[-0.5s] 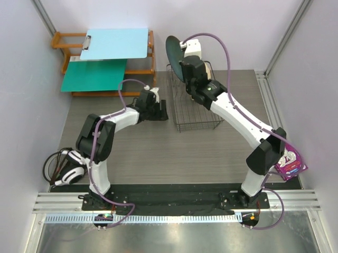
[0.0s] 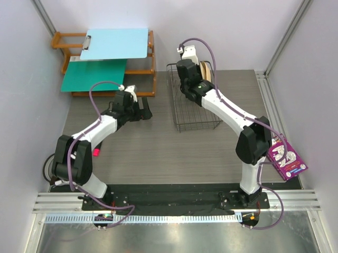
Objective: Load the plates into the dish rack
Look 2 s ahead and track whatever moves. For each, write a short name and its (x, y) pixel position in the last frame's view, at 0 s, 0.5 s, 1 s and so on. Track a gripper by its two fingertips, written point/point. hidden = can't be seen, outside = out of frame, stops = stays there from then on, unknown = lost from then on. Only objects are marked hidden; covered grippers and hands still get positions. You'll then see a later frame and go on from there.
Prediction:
robot's right gripper: (197, 72)/(198, 72) (197, 78)/(198, 78) (196, 83)/(197, 83) (192, 78)/(199, 79) (196, 70)/(216, 71)

